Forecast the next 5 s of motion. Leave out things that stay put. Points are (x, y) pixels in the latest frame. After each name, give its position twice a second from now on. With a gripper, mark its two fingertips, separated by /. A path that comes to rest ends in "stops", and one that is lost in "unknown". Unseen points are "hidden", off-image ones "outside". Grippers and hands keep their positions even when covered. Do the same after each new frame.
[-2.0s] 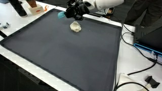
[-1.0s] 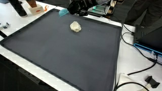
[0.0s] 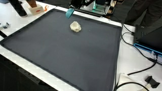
blue measuring scoop: (71, 12) (73, 11) (74, 12) (76, 14) (79, 16) (81, 16) (81, 15) (82, 16) (83, 17) (82, 19) (82, 20)
gripper: (72, 3)/(78, 9) (72, 2)/(79, 6) (73, 2)/(79, 5) (72, 8)/(80, 9) (75, 11)/(81, 9) (75, 11)/(81, 8) (76, 12)/(80, 8) (76, 14)/(80, 10) (77, 16)/(80, 11) (77, 18)/(80, 14) (77, 19)/(79, 15)

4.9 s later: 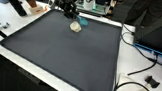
blue measuring scoop: (82, 20) (82, 20) (82, 19) (81, 18) (77, 14) (74, 10) (73, 6) (73, 3) (74, 2) stops
gripper: (77, 19)/(79, 15) (76, 19)/(79, 15) (77, 19)/(79, 15) (75, 16)/(77, 13) (71, 11)/(73, 10) (69, 4)/(72, 4) outside outside outside outside outside

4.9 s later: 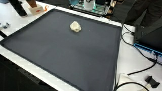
blue measuring scoop: (74, 1) (73, 3) (73, 7) (75, 10) (75, 14) (74, 17) (73, 19) (73, 21) (72, 22) stops
gripper: outside outside (68, 1)/outside (71, 7)/(75, 4) (70, 11)/(73, 8) (68, 15)/(71, 12) (67, 18)/(70, 15) (67, 20)/(69, 17) (68, 21)/(68, 19) stops

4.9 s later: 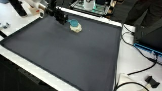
blue measuring scoop: (72, 22) (73, 22) (73, 22) (73, 22) (73, 22) (72, 21) (71, 17) (73, 11) (74, 6) (75, 4) (75, 3)
gripper: (67, 22)/(68, 20) (67, 23)/(69, 19) (67, 23)/(69, 19) (67, 22)/(69, 20) (67, 22)/(69, 19) (67, 19)/(70, 17) (66, 14)/(70, 13) (67, 5)/(72, 5) outside outside outside

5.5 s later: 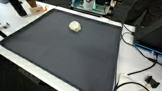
blue measuring scoop: (76, 2) (70, 2) (64, 3) (62, 3) (63, 3) (63, 5) (63, 7) (64, 10) (65, 13) (66, 15) (65, 16)
gripper: outside outside outside outside/(63, 1) outside/(66, 4) (65, 0)/(66, 7) (65, 3)/(67, 10) (66, 7)/(68, 14) (68, 11)/(70, 17) (67, 12)/(70, 18) (67, 13)/(70, 19)

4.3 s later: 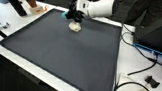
blue measuring scoop: (66, 15) (65, 15) (64, 16) (63, 18) (65, 20) (69, 21) (73, 22) (76, 21) (78, 20) (79, 19) (80, 18)
gripper: (68, 12)/(70, 18) (67, 13)/(70, 19) (66, 13)/(70, 18) (65, 13)/(70, 19) (65, 14)/(71, 19) (67, 14)/(73, 17) (70, 15)/(76, 16) (72, 15)/(77, 15) (73, 13)/(77, 12) (74, 13)/(77, 11) (74, 15)/(76, 12)

